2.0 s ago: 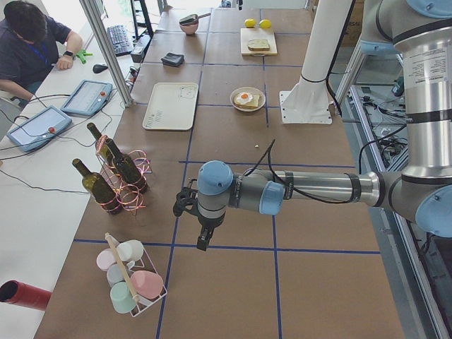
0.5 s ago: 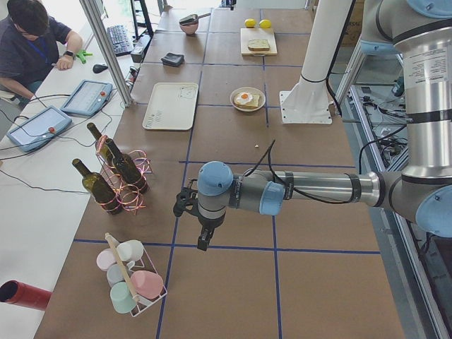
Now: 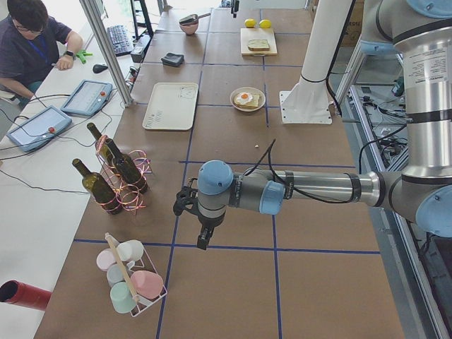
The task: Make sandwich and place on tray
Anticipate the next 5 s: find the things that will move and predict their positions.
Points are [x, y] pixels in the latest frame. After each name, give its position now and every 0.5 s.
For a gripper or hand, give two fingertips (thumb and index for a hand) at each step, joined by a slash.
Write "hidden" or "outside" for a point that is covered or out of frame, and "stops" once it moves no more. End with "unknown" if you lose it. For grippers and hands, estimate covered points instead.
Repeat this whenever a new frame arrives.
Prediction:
plain bread slice: [258, 45] [258, 45] [258, 45] [258, 45] [258, 45] [258, 45] [257, 47] [253, 50] [250, 54] [244, 64] [242, 77]
robot's right gripper: [235, 21]/[233, 18] [246, 34]/[245, 31] [249, 41]/[248, 39] [251, 45]/[250, 42] [251, 46]/[250, 44] [251, 46]/[251, 46] [252, 46]/[252, 46] [255, 45]/[254, 45] [246, 48]/[246, 48] [235, 60]/[235, 60] [234, 76]/[234, 76]

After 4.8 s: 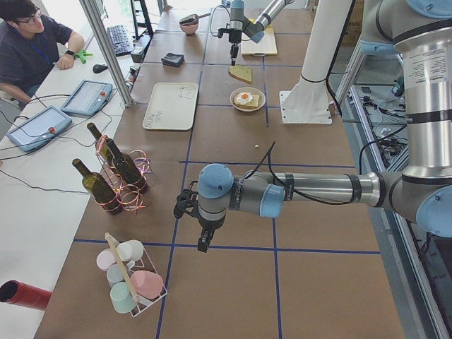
plain bread slice: [241, 73] [243, 81] [245, 88] [246, 95] stops
robot's left gripper: [205, 247]/[214, 223] [205, 247]/[215, 223] [205, 247]/[214, 223] [205, 247]/[214, 223] [205, 247]/[214, 223] [204, 246]/[214, 222] [202, 241]/[212, 217] [192, 228]/[205, 207] [178, 212]/[194, 193] [168, 181]/[186, 164] [191, 140]/[206, 125]
robot's right gripper: [233, 68]/[233, 69] [236, 85]/[236, 85] [239, 90]/[239, 90] [239, 90]/[239, 90] [237, 88]/[237, 88] [226, 81]/[227, 78] [220, 62]/[220, 57] [220, 44]/[218, 38] [227, 23]/[223, 17] [239, 11]/[236, 6] [242, 12]/[240, 6]

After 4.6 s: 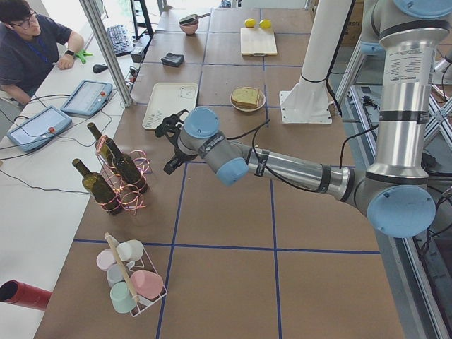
plain bread slice: [245, 95] [245, 95] [245, 95] [245, 95] [245, 95] [245, 95] [245, 95] [240, 94] [232, 92] [225, 90] [208, 91]
round cream plate: [248, 100] [248, 100] [248, 100] [248, 100] [248, 100] [248, 100] [248, 100] [242, 98] [235, 96] [227, 94] [210, 95]
bread slice with fried egg: [246, 100] hidden hidden hidden hidden hidden [246, 100] [241, 98] [234, 96] [226, 94] [210, 96]
robot's left gripper: [172, 168]/[189, 152] [199, 133]/[212, 118] [219, 122]/[226, 106] [234, 116]/[236, 105] [241, 116]/[241, 108] [246, 115]/[246, 109] [250, 115]/[250, 110] [250, 112]/[250, 110] [249, 110]/[249, 110] [237, 106]/[237, 106] [218, 106]/[217, 105]

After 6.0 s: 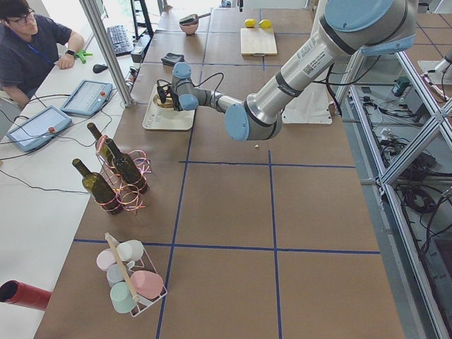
hand (wearing a watch) on the right: [57, 66]/[61, 69] [57, 66]/[60, 69] [56, 65]/[60, 68] [56, 65]/[59, 68] [55, 64]/[59, 68] [54, 65]/[57, 68] [53, 65]/[56, 68] [51, 65]/[55, 68] [49, 64]/[52, 68] stops
robot's left gripper: [176, 110]/[176, 109] [173, 110]/[172, 102] [176, 111]/[177, 96] [176, 135]/[182, 120] [170, 185]/[181, 167] [184, 232]/[189, 208] [213, 252]/[213, 226] [216, 247]/[216, 221] stops

